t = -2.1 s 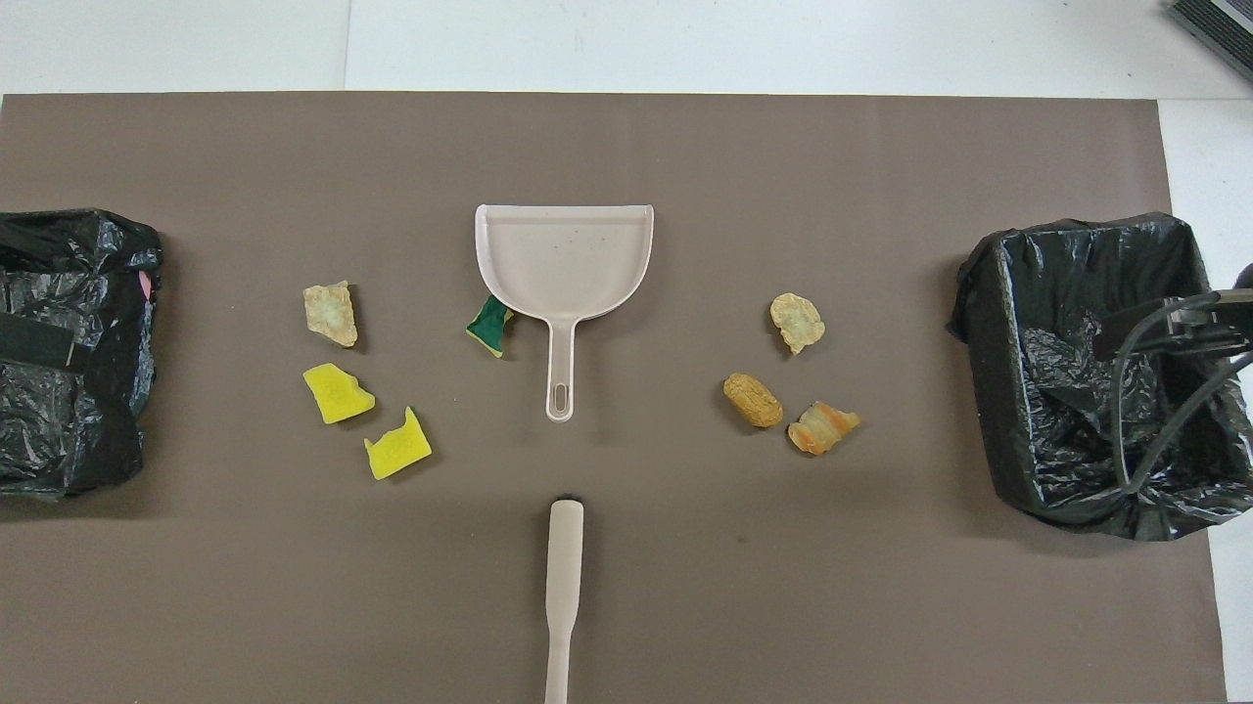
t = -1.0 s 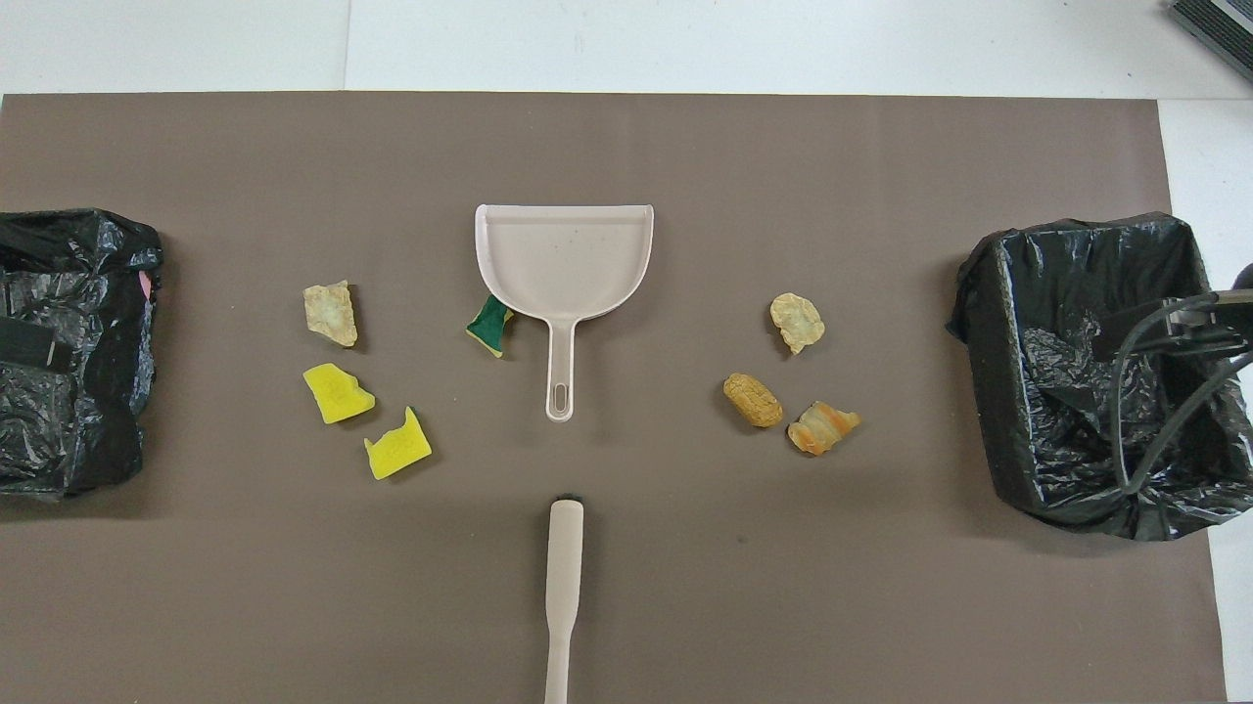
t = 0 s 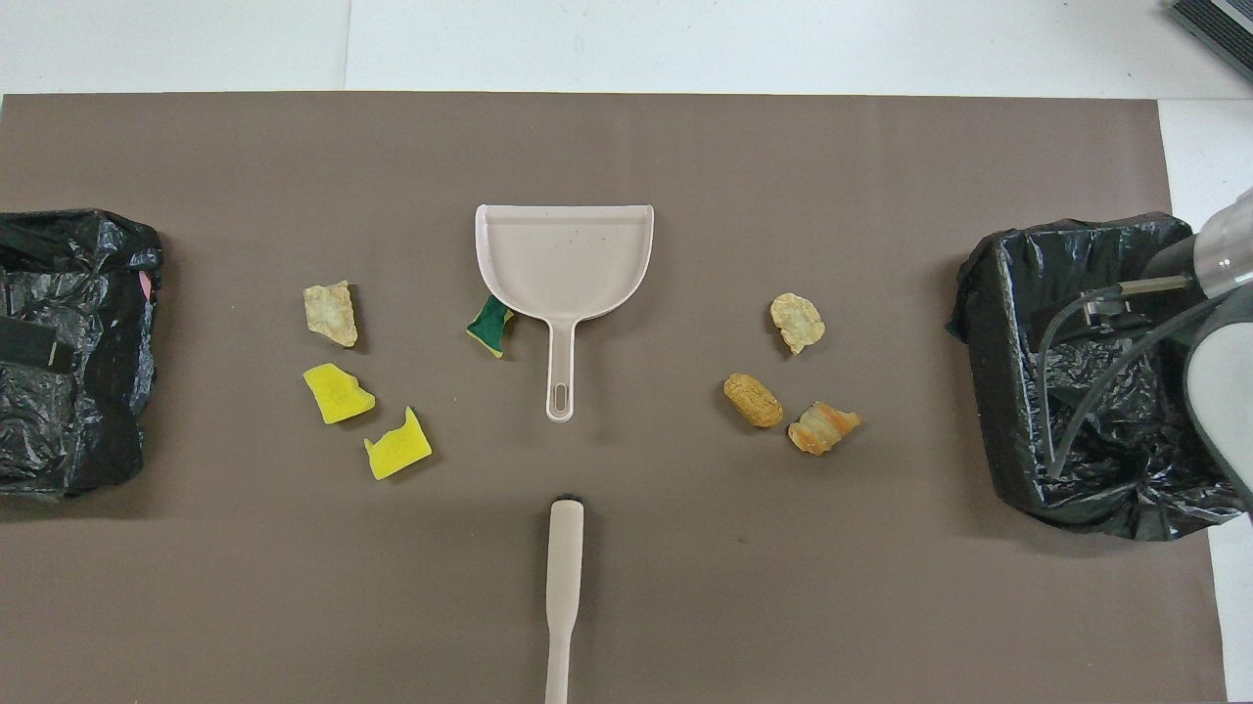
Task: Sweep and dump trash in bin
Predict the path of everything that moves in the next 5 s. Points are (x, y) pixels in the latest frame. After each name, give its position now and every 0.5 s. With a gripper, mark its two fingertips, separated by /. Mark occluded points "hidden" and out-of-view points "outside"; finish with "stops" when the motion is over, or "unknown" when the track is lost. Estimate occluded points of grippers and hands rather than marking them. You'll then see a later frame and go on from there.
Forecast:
beige hand brush: (564, 604) (564, 604) (564, 604) (564, 604) (564, 604) (564, 604) (564, 604) (564, 604) (555, 594) (480, 534) (358, 456)
robot's left gripper: (58, 359)/outside (58, 359)/outside (58, 359)/outside (171, 405)/(58, 390) (413, 552)/(317, 532) (542, 658)/(456, 642) (601, 687)/(523, 677) (587, 682)/(535, 679) (568, 673)/(547, 673) (495, 585)/(474, 590) (345, 495)/(322, 499)
robot's right gripper: (1100, 324)/(1004, 335) (1092, 324)/(998, 335) (998, 300)/(915, 315) (931, 275)/(853, 287) (926, 275)/(849, 287) (919, 284)/(844, 297) (913, 290)/(839, 302) (909, 294)/(835, 306) (900, 293)/(825, 304) (830, 293)/(751, 294) (684, 357)/(608, 348)

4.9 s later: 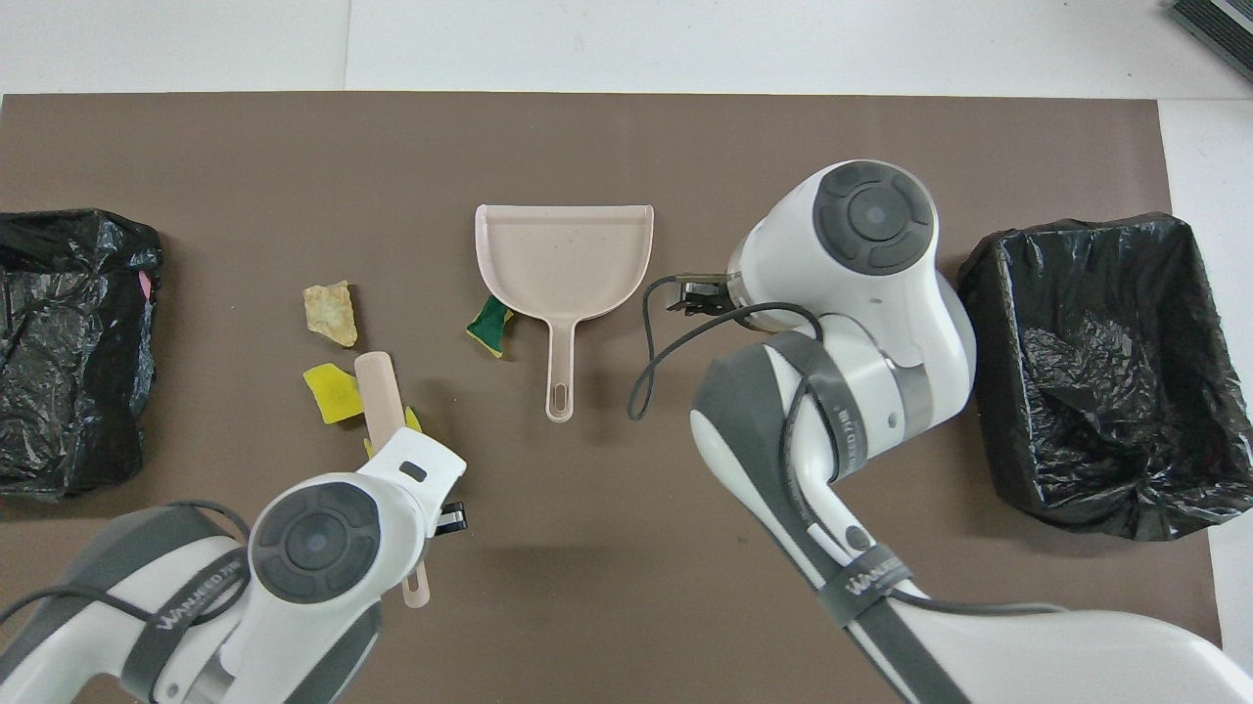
beige dustpan: (564, 280) (564, 280) (564, 280) (566, 278) (571, 274) (574, 271) (580, 256) (608, 274) (618, 318) (587, 355) (568, 377)
beige hand brush: (394, 471) (242, 407) (216, 364) (218, 353) (216, 338) (214, 322) (211, 318) (207, 337) (236, 361) (315, 384) (364, 399)
pale striped bread piece: (331, 313) (331, 313) (331, 313) (331, 313) (331, 313) (331, 313) (331, 313) (331, 313) (348, 317) (390, 328) (417, 334)
green and yellow sponge piece: (489, 325) (489, 325) (489, 325) (489, 326) (489, 329) (489, 329) (489, 329) (489, 329) (484, 333) (471, 343) (462, 350)
yellow sponge piece: (337, 393) (337, 393) (337, 393) (337, 393) (337, 393) (337, 393) (337, 393) (337, 393) (350, 398) (384, 412) (405, 420)
yellow sponge piece: (397, 448) (397, 448) (397, 448) (397, 448) (397, 448) (397, 448) (397, 448) (397, 448) (400, 452) (408, 463) (413, 469)
robot's left gripper: (382, 508)/(360, 513) (246, 468)/(223, 469) (223, 425)/(201, 427) (216, 410)/(195, 408) (184, 385)/(163, 378) (191, 377)/(171, 370) (189, 378)/(169, 370) (185, 397)/(163, 392) (204, 424)/(182, 423) (284, 439)/(263, 438) (419, 479)/(399, 474)
robot's right gripper: (727, 335)/(649, 326) (611, 378)/(537, 371) (606, 366)/(542, 367) (598, 370)/(565, 372) (601, 368)/(566, 370) (603, 358)/(579, 362) (636, 323)/(615, 335) (710, 299)/(698, 321) (699, 331)/(696, 354) (660, 350)/(662, 374) (658, 352)/(660, 376)

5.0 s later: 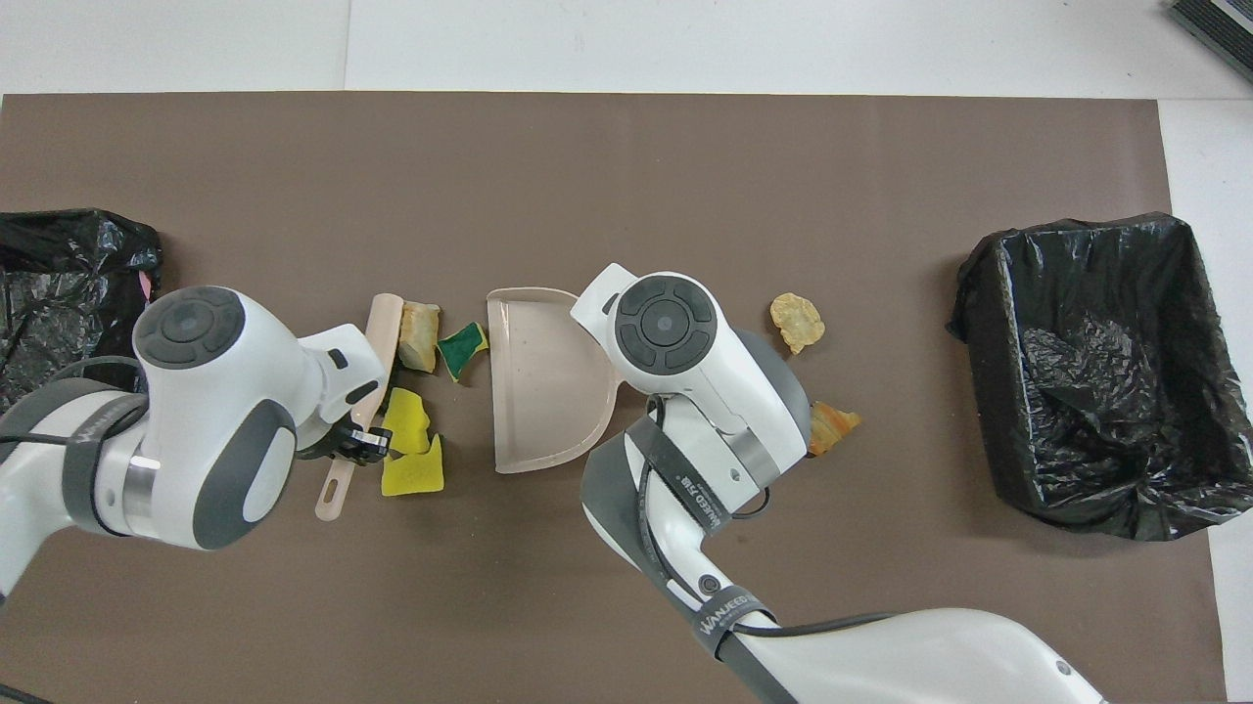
beige dustpan: (568, 377) (568, 379) (568, 381) (573, 393) (572, 395) (572, 393) (573, 381) (574, 375) (611, 355) (665, 339) (815, 301)
beige hand brush: (364, 399) (456, 446) (441, 461) (422, 515) (495, 469) (508, 470) (474, 518) (479, 535) (494, 564) (508, 593) (523, 619)
pale striped bread piece: (417, 334) (540, 373) (542, 377) (552, 384) (561, 377) (565, 375) (560, 367) (560, 362) (592, 341) (645, 327) (789, 289)
green and yellow sponge piece: (462, 350) (585, 370) (587, 372) (597, 378) (604, 375) (605, 372) (605, 361) (605, 356) (640, 338) (695, 323) (844, 289)
yellow sponge piece: (405, 420) (481, 452) (480, 446) (495, 429) (532, 398) (541, 398) (528, 403) (528, 399) (559, 383) (612, 367) (755, 327)
yellow sponge piece: (413, 469) (433, 504) hidden (462, 476) (518, 424) (535, 424) (524, 436) (524, 436) (557, 421) (610, 407) (753, 370)
robot's left gripper: (425, 482)/(406, 477) (459, 501)/(438, 499) (408, 592)/(384, 599) (436, 594)/(417, 607) (546, 497)/(529, 507) (531, 534)/(511, 541) (495, 568)/(473, 574) (506, 602)/(484, 607) (503, 620)/(481, 625) (537, 695)/(515, 698) outside
robot's right gripper: (658, 352)/(660, 376) (658, 352)/(661, 376) (665, 352)/(670, 375) (667, 358)/(673, 381) (665, 358)/(671, 381) (665, 357)/(671, 380) (670, 347)/(674, 370) (672, 340)/(675, 363) (709, 318)/(712, 342) (812, 301)/(816, 327) (950, 268)/(952, 295)

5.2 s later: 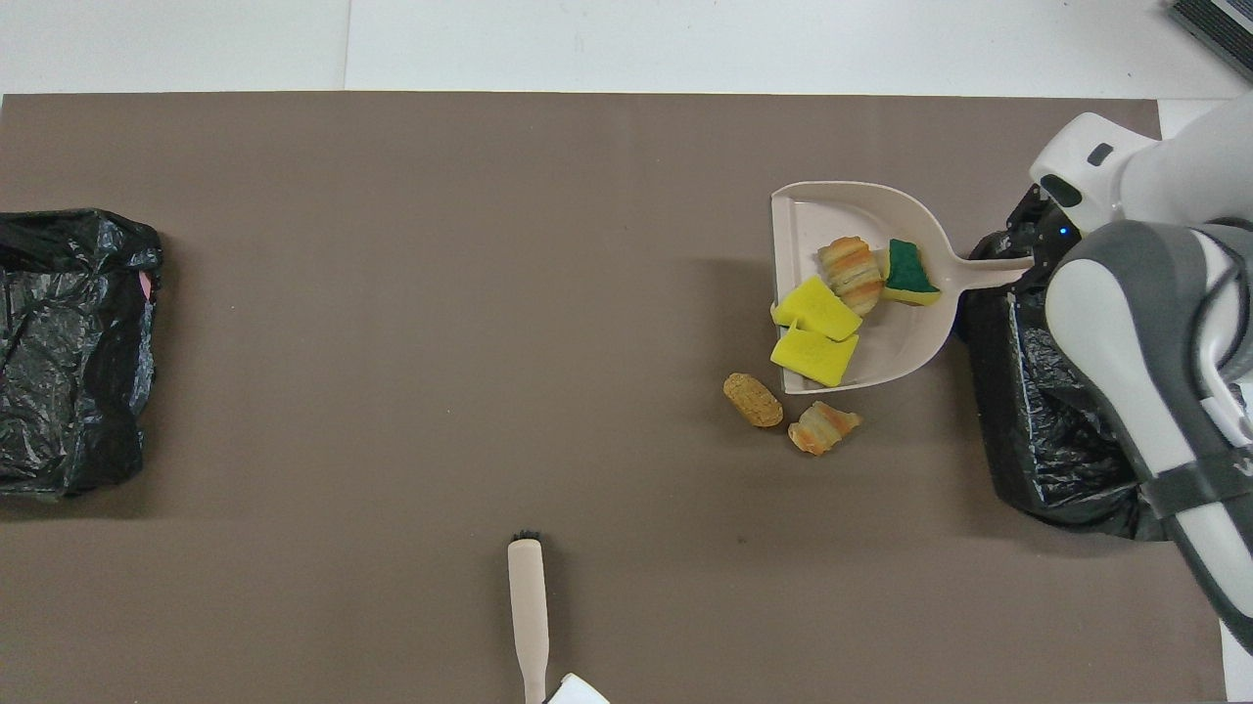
beige dustpan: (881, 284) (1011, 291) (1163, 334) (1203, 346) (1244, 329) (1249, 284) hidden (1229, 350) (1166, 340) (982, 310) (833, 278)
pale striped bread piece: (852, 272) (976, 282) (1122, 318) (1126, 333) (1105, 348) (1101, 345) (1107, 343) (1108, 342) hidden hidden hidden
green and yellow sponge piece: (908, 274) (1043, 282) (1199, 316) (1226, 329) (1214, 345) (1169, 352) (1171, 352) hidden hidden hidden hidden
yellow sponge piece: (816, 309) (937, 319) (1081, 354) (1116, 368) (1149, 386) (1151, 386) (1149, 389) (1149, 389) hidden hidden hidden
yellow sponge piece: (814, 354) (933, 368) (1077, 404) (1099, 405) (1112, 406) (1105, 406) (1091, 403) (1089, 403) hidden hidden hidden
robot's left gripper: outside outside (574, 572)/(495, 575) (410, 417)/(316, 418) (179, 367)/(64, 368) (148, 318)/(34, 318) (126, 321)/(5, 314) (123, 323)/(3, 316) (124, 323)/(3, 316) (128, 324)/(5, 315) (112, 323)/outside
robot's right gripper: (994, 264)/(997, 290) (1139, 271)/(1141, 300) outside outside outside outside outside outside outside (1057, 310)/(1054, 339) (863, 315)/(845, 336)

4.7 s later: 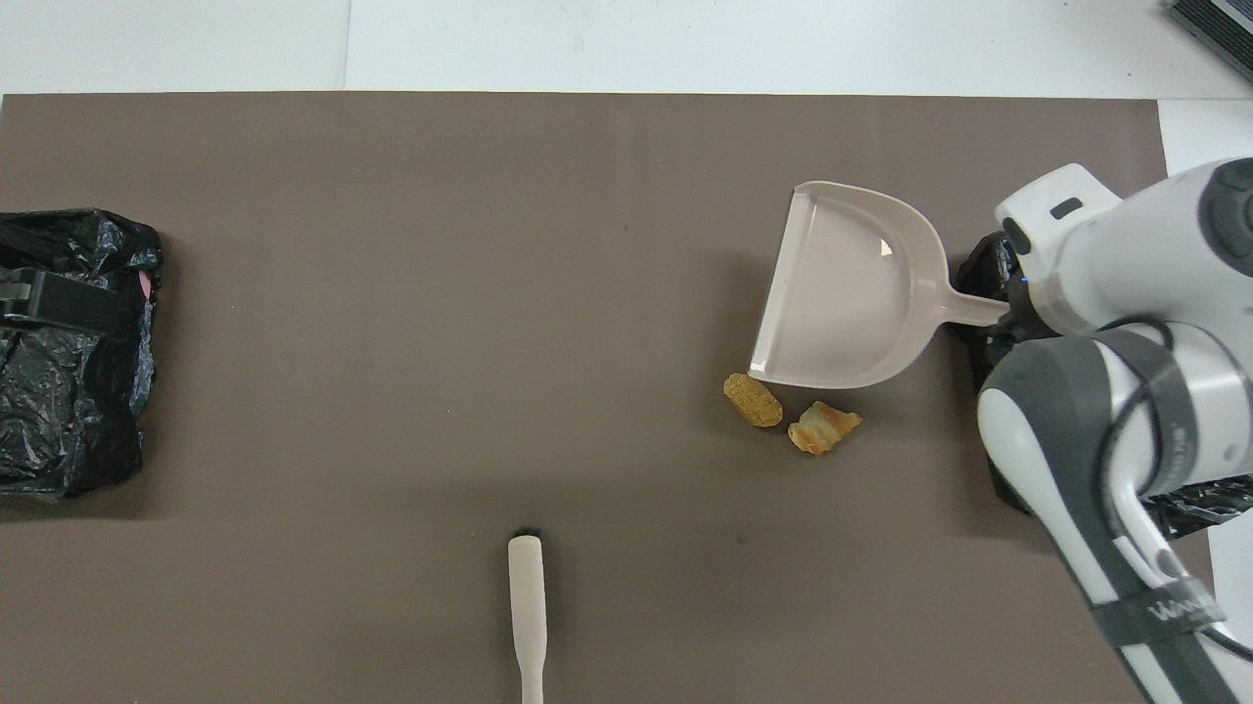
beige dustpan: (867, 291) (802, 267) (674, 256) (550, 262) stops
robot's left gripper: (113, 323)/outside (112, 323)/outside (103, 322)/outside (103, 322)/outside (110, 323)/outside (269, 273)/(159, 269) (476, 272)/(389, 278) (574, 331)/(499, 334) (612, 345)/(543, 352) (580, 329)/(538, 332) (556, 326)/(532, 327)
robot's right gripper: (957, 303)/(948, 328) (791, 331)/(768, 345) (612, 366)/(589, 372) (586, 336)/(542, 343) (637, 341)/(560, 348) (660, 453)/(580, 458) (639, 587)/(560, 598) (594, 671)/(516, 684) (576, 684)/(517, 695) (551, 682)/(515, 689) (563, 686)/(543, 689)

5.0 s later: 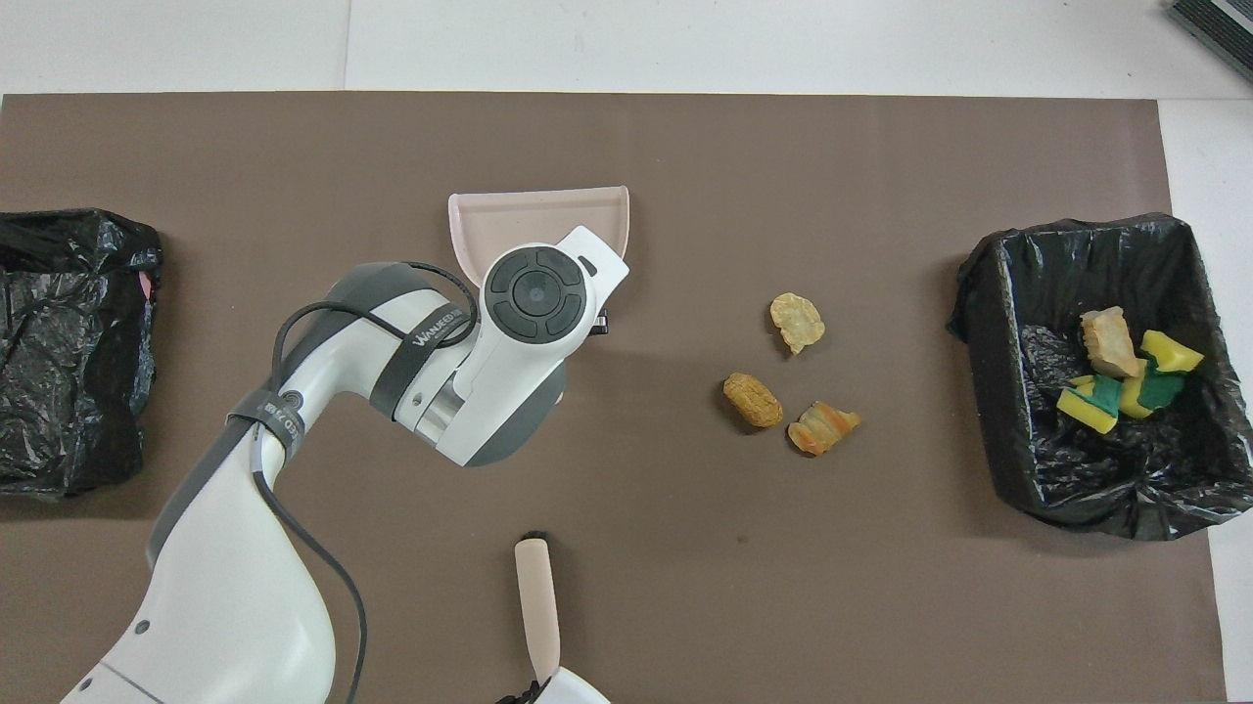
beige dustpan: (542, 264) (540, 264) (517, 339) (513, 385) (522, 409) (527, 420) (527, 421) (527, 421) (528, 411) stops
beige hand brush: (540, 630) (542, 630) (769, 523) (873, 482) (834, 485) (748, 479) (645, 465) (604, 479) (608, 453) (736, 394) (891, 352)
brown oval nugget: (752, 399) (752, 399) (752, 399) (752, 399) (750, 399) (716, 396) (599, 388) (537, 409) (526, 396) stops
golden croissant piece: (822, 426) (822, 426) (822, 426) (822, 426) (790, 444) (717, 454) (608, 446) (551, 474) (544, 458) (545, 447) (548, 446)
robot's left gripper: (555, 325)/(531, 326) (496, 324)/(472, 313) (437, 384)/(425, 362) (423, 428)/(418, 403) (431, 449)/(427, 423) (431, 452)/(427, 426) (431, 452)/(427, 426) (430, 447)/(427, 421) (436, 433)/(432, 408) stops
robot's right gripper: (565, 685)/(545, 688) (641, 648)/(620, 647) (791, 559)/(769, 557) (898, 501)/(876, 500) (878, 505)/(857, 505) (757, 509)/(737, 507) (656, 495)/(637, 498) (620, 509)/(602, 518) (674, 460)/(655, 466) (828, 396)/(809, 402) (889, 377)/(871, 385)

